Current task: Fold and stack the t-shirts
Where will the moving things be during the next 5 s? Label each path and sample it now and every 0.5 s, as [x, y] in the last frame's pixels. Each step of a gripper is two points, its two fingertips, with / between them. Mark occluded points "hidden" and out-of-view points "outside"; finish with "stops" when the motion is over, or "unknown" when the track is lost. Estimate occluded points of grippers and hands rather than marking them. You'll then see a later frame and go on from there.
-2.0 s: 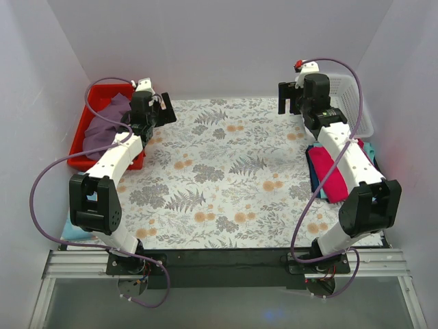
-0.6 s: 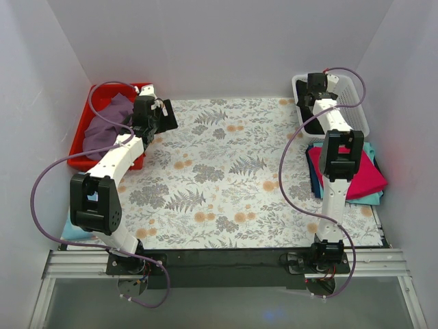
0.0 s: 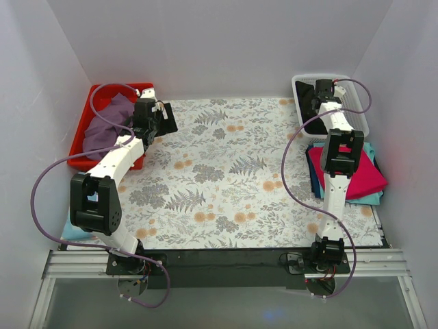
black t-shirt: [312, 108] [312, 108] [309, 104] [292, 78] [246, 97] [230, 171] [237, 171] [239, 171] [240, 170] [237, 137] [225, 131]
robot's left gripper: [156, 129]/[175, 124] [157, 129]/[176, 125] [159, 129]/[178, 125] [159, 131]/[178, 126] [156, 129]/[175, 124] [159, 140]/[178, 136] [186, 154]/[202, 153] [196, 173]/[210, 171] [208, 173]/[209, 173] [201, 108]/[203, 108] [181, 97]/[183, 96]
robot's right gripper: [315, 118]/[316, 118] [315, 117]/[315, 117] [311, 99]/[311, 99] [299, 56]/[299, 56] [247, 66]/[247, 66] [248, 164]/[248, 164] [257, 170]/[257, 170] [258, 171]/[259, 170] [260, 170]/[260, 170] [261, 135]/[262, 135] [257, 126]/[257, 126]

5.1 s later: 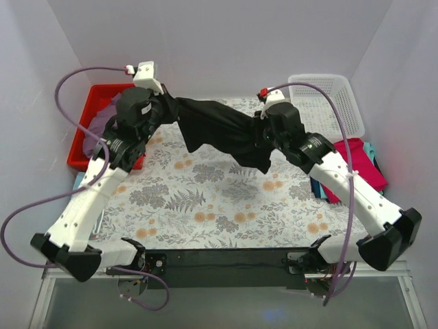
black t-shirt: [222, 132] [155, 140] [187, 154] [199, 161] [201, 163] [201, 163] [200, 164] [202, 162] [225, 159] [244, 160] [246, 161]
robot's left gripper: [175, 100]/[178, 99] [177, 106]/[179, 106] [213, 129]/[214, 129] [224, 139]/[238, 143] [174, 145]/[191, 144] [159, 161]/[173, 157] [158, 165]/[171, 159] [158, 165]/[170, 160] [160, 157]/[171, 152] [177, 152]/[188, 149] [197, 156]/[211, 152]
robot's right gripper: [253, 131]/[255, 131] [249, 150]/[266, 145] [248, 153]/[265, 148] [248, 154]/[265, 150] [211, 152]/[224, 145] [193, 171]/[203, 162] [199, 170]/[202, 168] [221, 156]/[221, 156] [275, 138]/[275, 138] [288, 136]/[288, 136] [284, 140]/[284, 140]

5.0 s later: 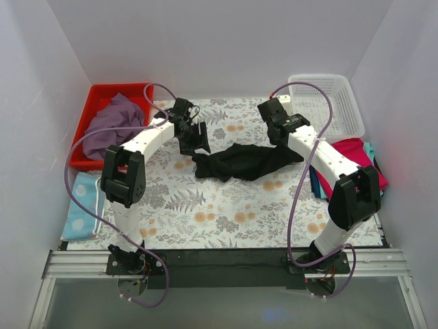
black t-shirt: [246, 161] [241, 153] [235, 144] [221, 128] [220, 141] [222, 165] stops
robot's left gripper: [197, 156]/[211, 152] [204, 161]/[206, 161] [185, 122]/[187, 122] [154, 90]/[156, 89] [134, 73]/[137, 72] [180, 119]/[181, 119] [170, 104]/[186, 98] [187, 168]/[203, 166] [201, 198]/[217, 196] [209, 204]/[224, 202] [206, 206]/[219, 205]
robot's right gripper: [284, 140]/[284, 140] [284, 140]/[284, 140] [295, 127]/[295, 127] [308, 106]/[308, 106] [324, 112]/[324, 112] [303, 147]/[303, 147] [299, 140]/[299, 140] [296, 144]/[296, 144] [295, 151]/[295, 151] stops

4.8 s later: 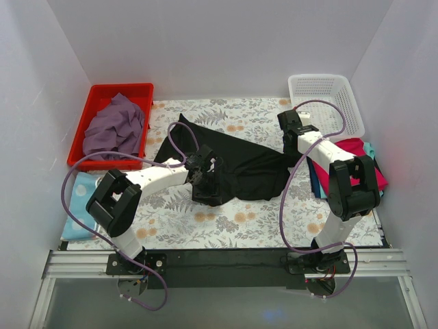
black t-shirt: [223, 164] [223, 164] [229, 161] [226, 152] [221, 125] [212, 100] [206, 113] [204, 161] [219, 180] [215, 171] [215, 170]
robot's left gripper: [208, 204]/[222, 202] [209, 205]/[216, 205] [211, 186]/[213, 186] [171, 91]/[173, 90] [161, 61]/[163, 61] [132, 18]/[135, 17] [80, 20]/[83, 19] [149, 50]/[151, 49] [179, 111]/[181, 110] [173, 102]/[175, 101] [170, 106]/[172, 105]
robot's right gripper: [296, 153]/[296, 153] [296, 153]/[296, 153] [299, 154]/[299, 154] [303, 144]/[303, 144] [302, 129]/[302, 129] [308, 85]/[308, 85] [311, 97]/[311, 97] [297, 117]/[297, 117] [279, 141]/[295, 141] [273, 134]/[287, 134] [262, 143]/[273, 143]

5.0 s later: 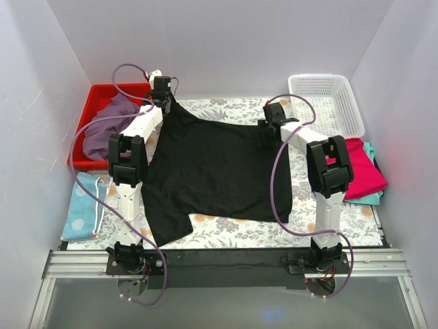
black t-shirt: [215, 170] [215, 167] [215, 167] [215, 167] [215, 167] [214, 164] [214, 161] [214, 163] [214, 174] stops
robot's left gripper: [170, 105]/[171, 104] [170, 100]/[171, 99] [172, 106]/[173, 106] [165, 109]/[167, 108] [163, 110]/[164, 109] [159, 107]/[160, 106] [165, 97]/[166, 96] [163, 107]/[164, 106] [164, 138]/[165, 137] [164, 155]/[166, 154] [160, 174]/[168, 167]
robot's right gripper: [261, 144]/[273, 144] [261, 140]/[272, 140] [265, 122]/[275, 122] [276, 126]/[286, 127] [276, 127]/[280, 127] [278, 125]/[278, 125] [284, 120]/[284, 120] [287, 127]/[287, 127] [284, 152]/[284, 152] [284, 161]/[286, 161] [281, 157]/[288, 158]

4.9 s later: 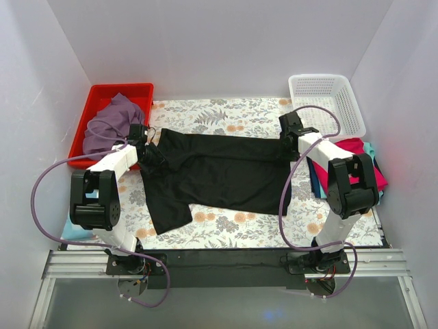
black t-shirt: [214, 175] [214, 175] [214, 175] [223, 164] stops
robot's left gripper: [160, 174]/[168, 167] [163, 149]/[171, 141] [170, 143]/[179, 137] [172, 137]/[181, 131] [162, 126]/[171, 120] [168, 124]/[173, 122] [169, 130]/[171, 129] [161, 121]/[163, 121] [151, 121]/[157, 118] [166, 122]/[173, 119] [185, 126]/[193, 123]
robot's right gripper: [282, 159]/[289, 160] [274, 141]/[281, 142] [270, 154]/[277, 155] [279, 139]/[285, 139] [287, 137]/[293, 138] [288, 139]/[293, 139] [288, 140]/[293, 140] [289, 140]/[293, 141] [291, 142]/[295, 143] [291, 143]/[296, 143] [286, 136]/[293, 137]

